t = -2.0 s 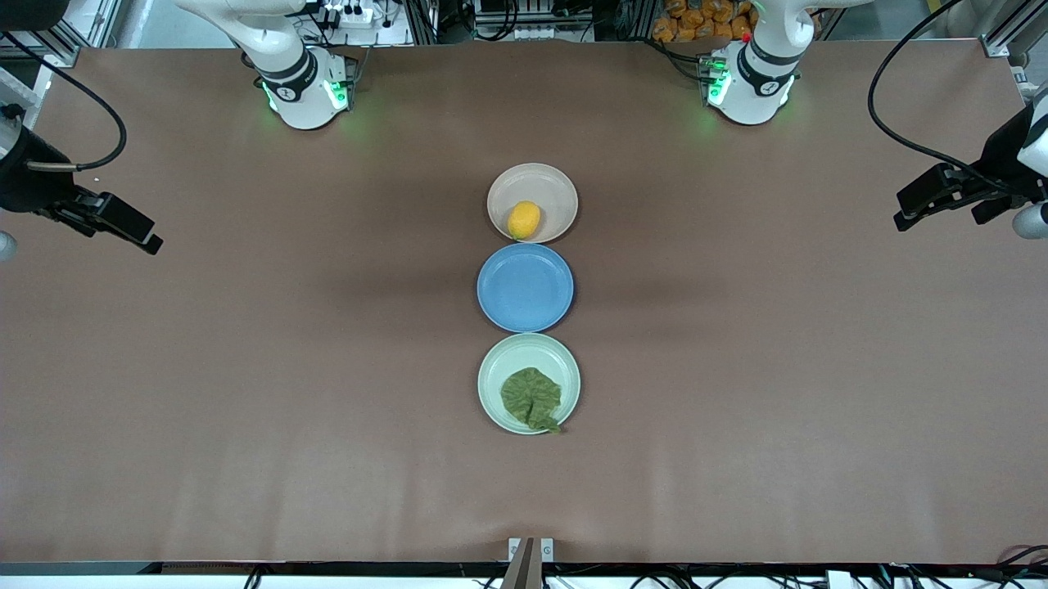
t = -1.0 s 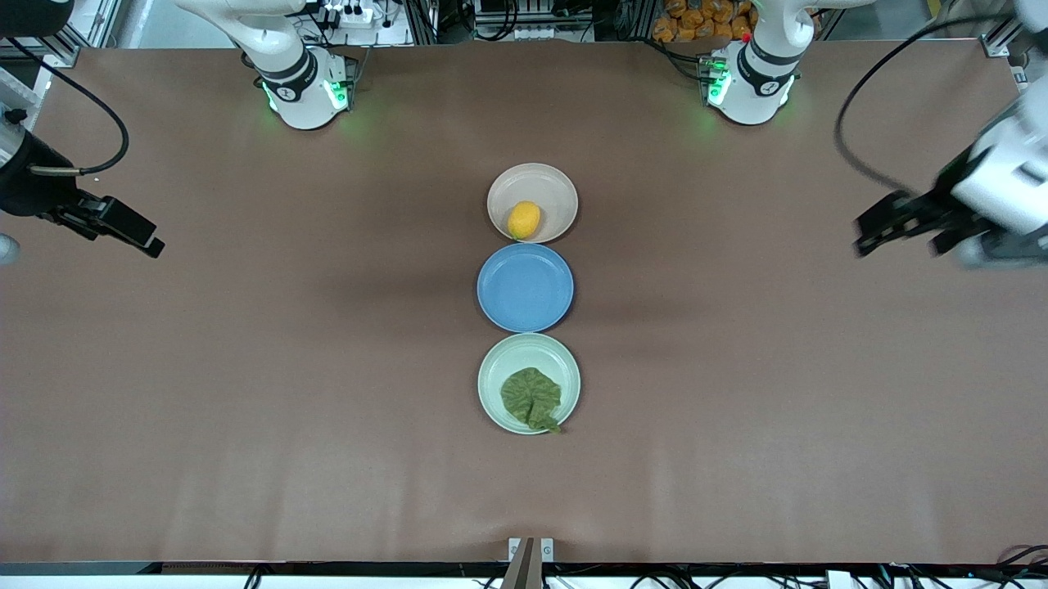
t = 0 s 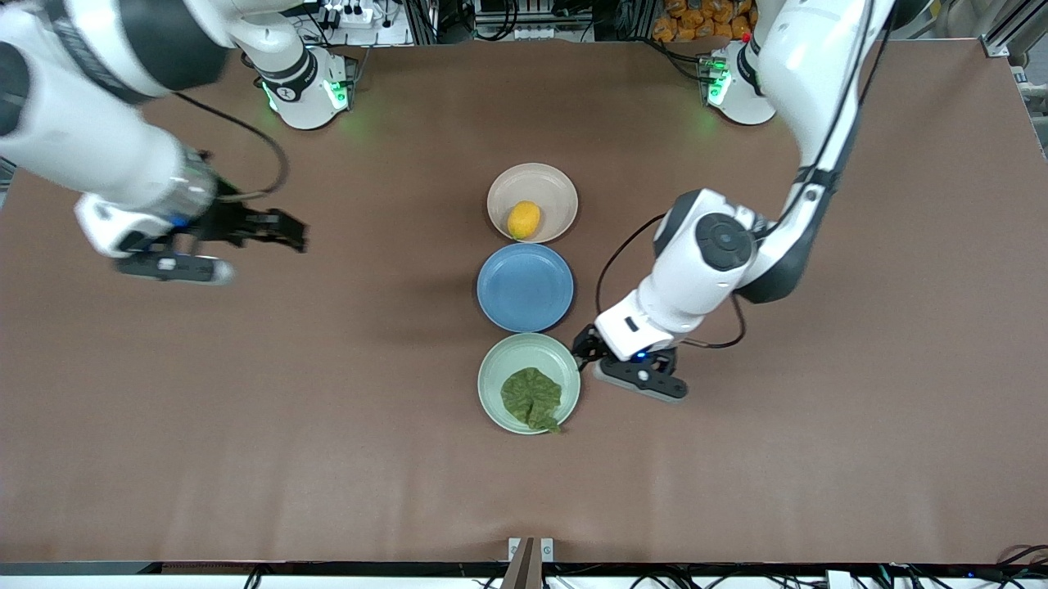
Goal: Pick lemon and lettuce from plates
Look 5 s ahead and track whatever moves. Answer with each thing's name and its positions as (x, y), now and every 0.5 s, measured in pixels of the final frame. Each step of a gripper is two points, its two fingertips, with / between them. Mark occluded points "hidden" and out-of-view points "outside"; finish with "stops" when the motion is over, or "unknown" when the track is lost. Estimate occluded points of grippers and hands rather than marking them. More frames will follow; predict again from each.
yellow lemon: (524, 219) (524, 219) (524, 219) (524, 219) (524, 219) (524, 219) (524, 219) (524, 219) (507, 228) (470, 247) (413, 275)
green lettuce leaf: (530, 398) (530, 398) (530, 398) (530, 398) (530, 398) (530, 398) (528, 399) (533, 400) (574, 403) (643, 404) (714, 402)
left gripper: (303, 250)/(305, 234) (435, 247)/(438, 232) (506, 239)/(508, 224) (517, 236)/(521, 221) (529, 233)/(534, 217) (538, 230)/(544, 214) (538, 229)/(545, 214) (537, 229)/(544, 214) (520, 237)/(526, 223) (483, 255)/(487, 242) (425, 285)/(427, 272)
right gripper: (578, 366)/(575, 350) (511, 362)/(508, 347) (516, 373)/(516, 360) (522, 375)/(519, 364) (529, 378)/(522, 368) (536, 381)/(527, 374) (543, 385)/(536, 381) (548, 387)/(543, 383) (586, 390)/(581, 385) (650, 393)/(644, 386) (724, 395)/(718, 387)

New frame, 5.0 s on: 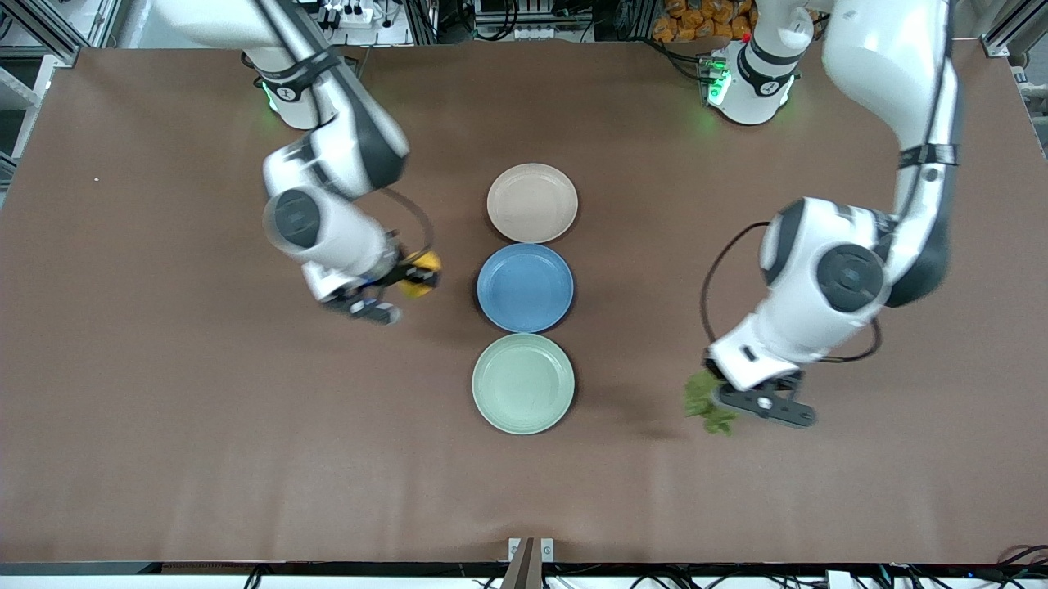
yellow lemon: (421, 273) (320, 294) (247, 293) (252, 299) (256, 305) stops
green lettuce leaf: (709, 402) (773, 396) (758, 394) (757, 387) stops
left gripper: (434, 283)/(436, 270) (330, 306)/(330, 296) (259, 299)/(257, 288) (262, 304)/(261, 293) (265, 304)/(263, 293) (243, 293)/(242, 284) (208, 279)/(208, 270) (185, 260)/(187, 251) (163, 241)/(168, 230) (148, 228)/(155, 215) (151, 231)/(157, 218)
right gripper: (719, 396)/(712, 388) (784, 389)/(778, 378) (771, 384)/(767, 374) (783, 379)/(782, 363) (830, 351)/(830, 331) (880, 308)/(879, 290) (919, 264)/(918, 248) (916, 250)/(914, 236) (905, 242)/(902, 228) (900, 236)/(896, 223) (908, 238)/(904, 225)

